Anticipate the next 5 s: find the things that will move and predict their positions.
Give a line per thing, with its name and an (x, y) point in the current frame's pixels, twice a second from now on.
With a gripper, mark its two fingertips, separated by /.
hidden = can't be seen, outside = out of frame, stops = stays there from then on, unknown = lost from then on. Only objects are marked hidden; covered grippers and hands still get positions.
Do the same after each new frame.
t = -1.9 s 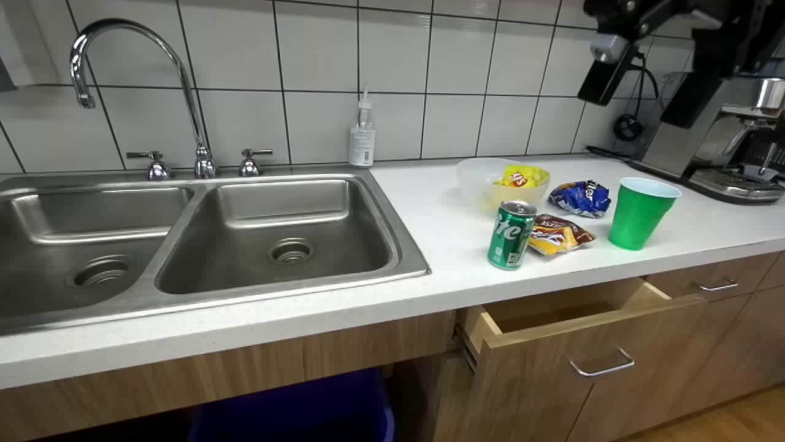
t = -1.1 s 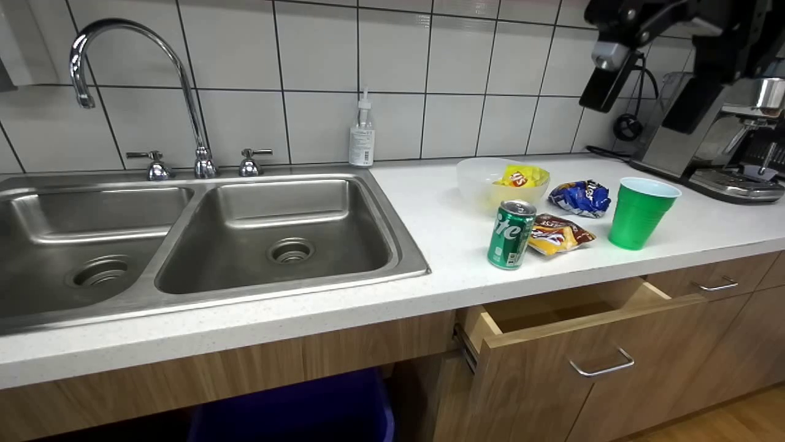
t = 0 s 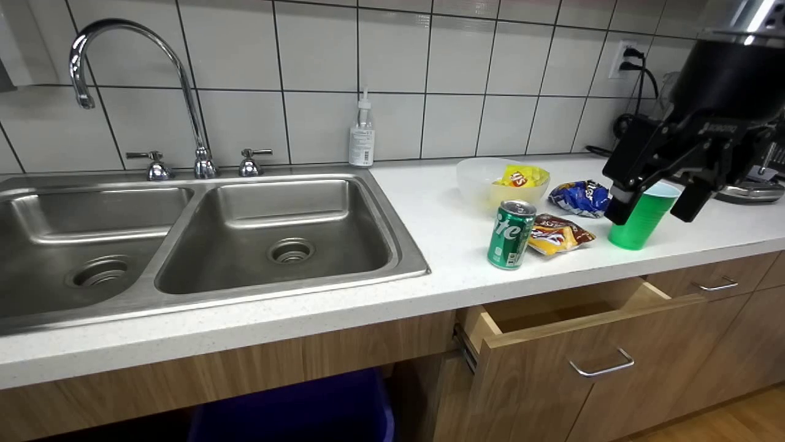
gripper: (674, 213)/(616, 218) (669, 247)/(615, 254) (665, 265)/(614, 275) (664, 265)/(614, 274) (662, 275)/(614, 287) (646, 291)/(602, 304) (629, 293)/(589, 307) (616, 295)/(579, 309) (611, 295)/(574, 308) (611, 300)/(574, 313) (614, 304)/(575, 317)

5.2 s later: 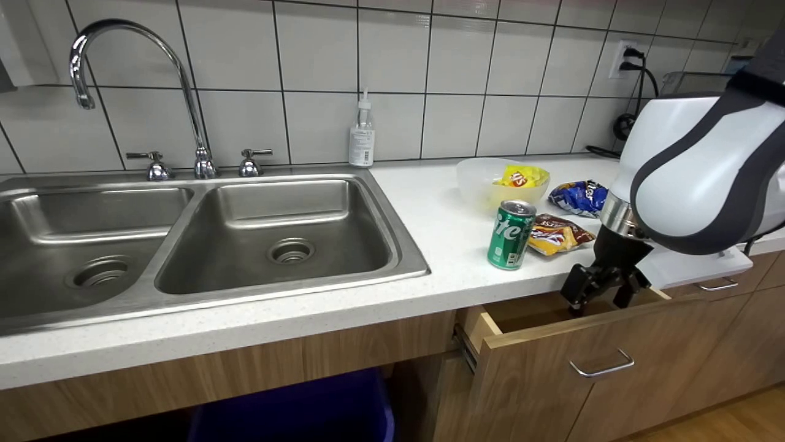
wooden drawer with metal handle: (577, 343) (579, 345) (586, 351) (599, 359) (610, 366) stops
gripper: (615, 305)/(576, 317) (621, 309)/(580, 321) (634, 320)/(591, 331) (655, 337)/(610, 349) (677, 355)/(628, 367) (676, 334)/(624, 342) (669, 295)/(617, 300) (653, 261)/(599, 255) (637, 238)/(585, 228) (616, 234)/(567, 222) (596, 239)/(548, 224)

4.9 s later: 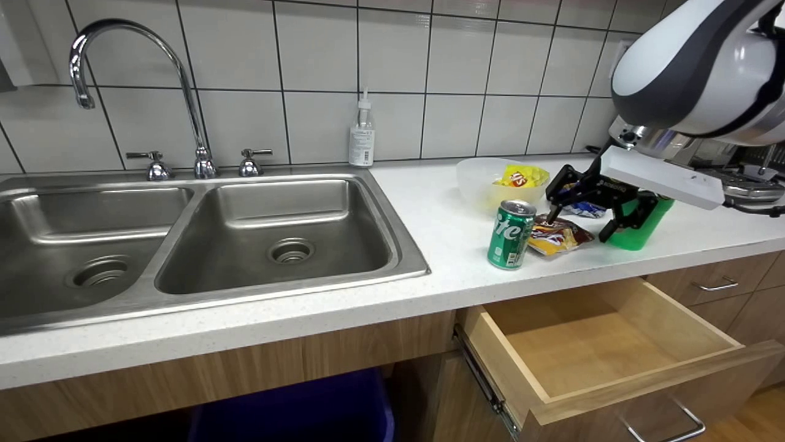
gripper: (599, 238)/(551, 223) (596, 240)/(548, 225) (594, 239)/(546, 224) (599, 239)/(550, 220) (597, 243)/(549, 223) (592, 247)/(545, 226) (586, 248)/(539, 228) (582, 243)/(536, 223) (580, 240)/(537, 221) (564, 237)/(547, 230) (556, 234)/(556, 233)

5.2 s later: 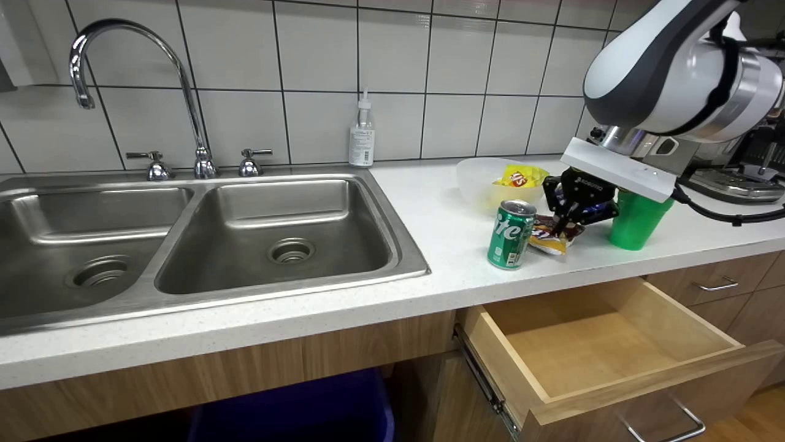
brown and orange Fritos bag: (551, 233) (553, 230) (567, 239) (586, 255) (602, 281) (603, 307) (601, 333) (587, 336) (565, 344) (558, 359) (558, 359)
gripper: (556, 233)/(556, 233) (560, 226)/(560, 226) (578, 234)/(578, 233) (604, 249)/(604, 248) (624, 274)/(624, 274) (624, 299)/(624, 298) (615, 322)/(614, 321) (602, 327)/(601, 326) (575, 321)/(575, 320) (581, 325)/(557, 315) (599, 322)/(544, 300)

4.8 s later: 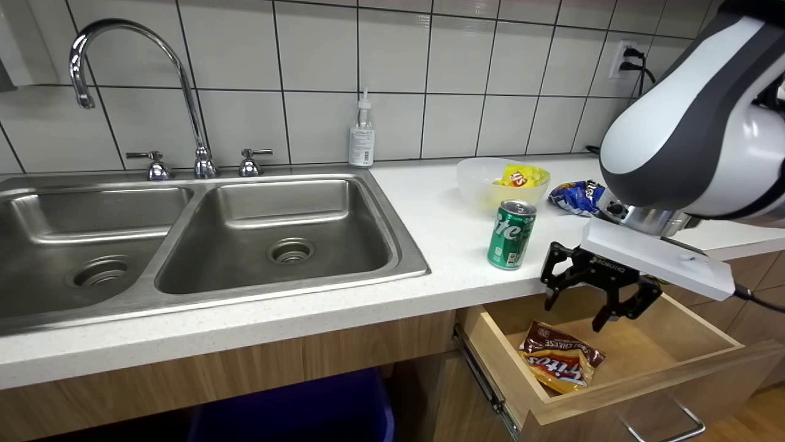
gripper: (592, 325)/(548, 308) (604, 313)/(545, 291) (611, 282)/(554, 258) (616, 246)/(563, 221) (612, 207)/(564, 182) (599, 175)/(555, 149) (593, 141)/(552, 116) (592, 139)/(550, 115) (592, 142)/(550, 118) (578, 152)/(539, 128) (556, 156)/(519, 134)

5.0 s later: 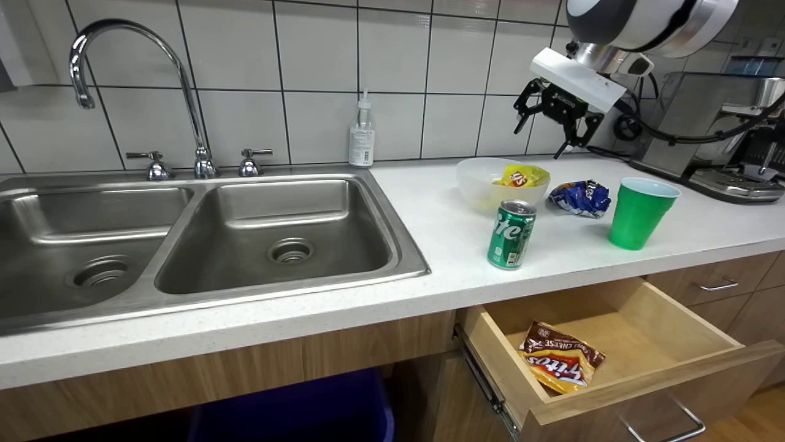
yellow chip bag: (516, 187) (516, 187) (516, 187) (516, 187) (516, 187) (515, 187) (514, 187) (511, 183) (508, 168) (513, 149) (520, 142)
gripper: (556, 156)/(519, 134) (548, 159)/(513, 138) (540, 169)/(506, 149) (536, 178)/(503, 160) (534, 182)/(502, 165) (527, 183)/(507, 172) (518, 179)/(517, 178) (516, 177)/(516, 177) (513, 155)/(512, 155) (521, 134)/(520, 134) (539, 129)/(539, 128)

